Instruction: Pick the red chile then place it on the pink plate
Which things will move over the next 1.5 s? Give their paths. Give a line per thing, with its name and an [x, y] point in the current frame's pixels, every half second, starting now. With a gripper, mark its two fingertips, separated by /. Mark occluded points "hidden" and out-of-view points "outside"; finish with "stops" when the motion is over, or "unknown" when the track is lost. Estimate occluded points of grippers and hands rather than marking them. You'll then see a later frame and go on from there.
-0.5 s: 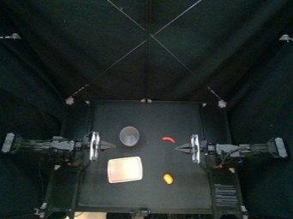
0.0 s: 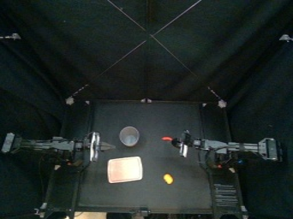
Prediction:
robot's right gripper: [170, 143]/[170, 143] [166, 141]/[168, 134] stops

